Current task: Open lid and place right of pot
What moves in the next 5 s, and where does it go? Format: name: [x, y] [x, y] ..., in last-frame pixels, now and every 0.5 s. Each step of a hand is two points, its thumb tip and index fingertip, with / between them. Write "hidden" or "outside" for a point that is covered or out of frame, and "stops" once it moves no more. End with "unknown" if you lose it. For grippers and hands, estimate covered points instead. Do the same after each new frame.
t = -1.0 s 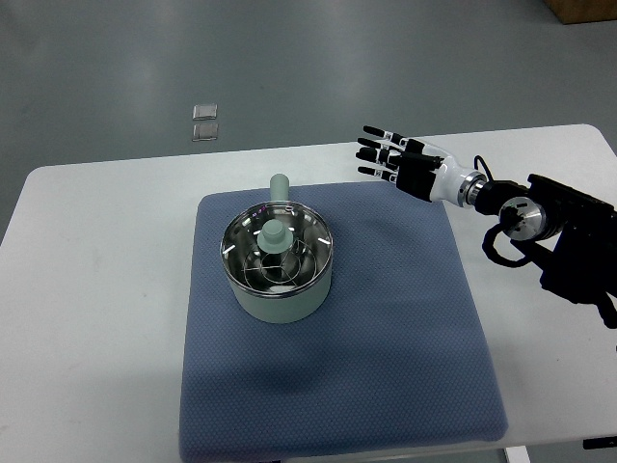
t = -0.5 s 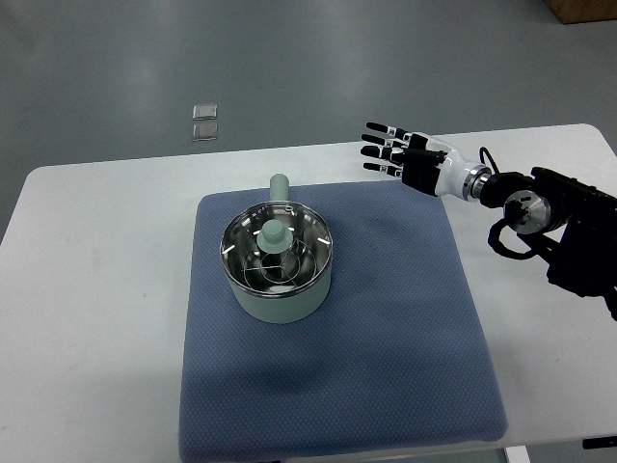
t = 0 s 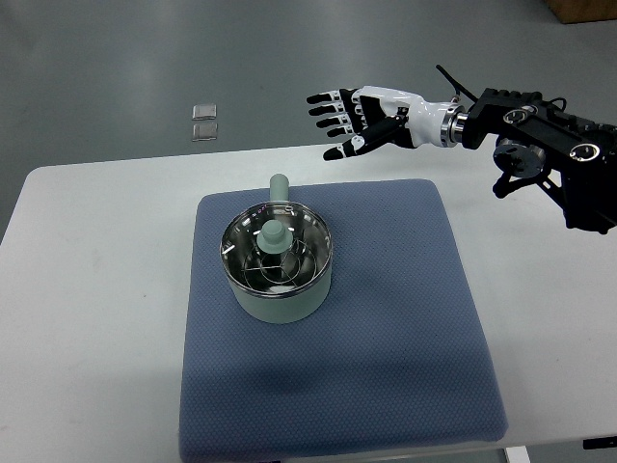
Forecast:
glass lid with green knob: [277, 247] [277, 247] [277, 247] [277, 247] [277, 247] [277, 247] [277, 247] [277, 247] [277, 247] [277, 247] [279, 227]
black and white robot hand: [324, 157]/[308, 99] [309, 183]/[249, 126] [306, 203]/[245, 159] [304, 223]/[240, 192] [302, 238]/[237, 218] [296, 238]/[238, 219] [291, 238]/[239, 220] [289, 237]/[245, 226] [287, 237]/[254, 231] [284, 237]/[258, 233] [288, 217]/[261, 211]

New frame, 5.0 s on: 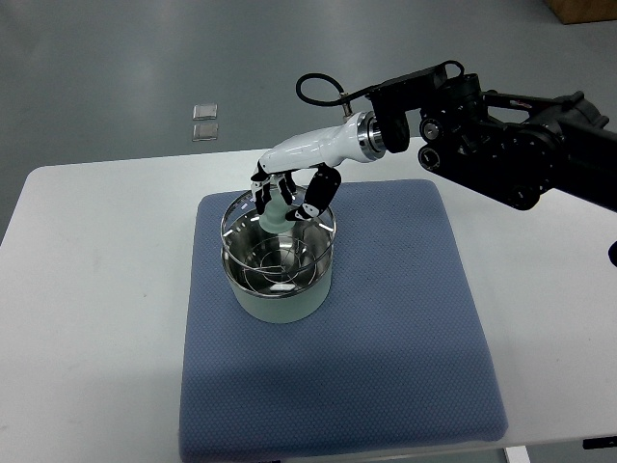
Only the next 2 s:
glass lid with green knob: [279, 228] [331, 201] [372, 221] [373, 237] [389, 229]
black and white robot hand: [287, 217]/[260, 211] [343, 187]/[316, 180] [384, 208]/[360, 200] [390, 225]/[368, 216] [405, 217]/[383, 207]

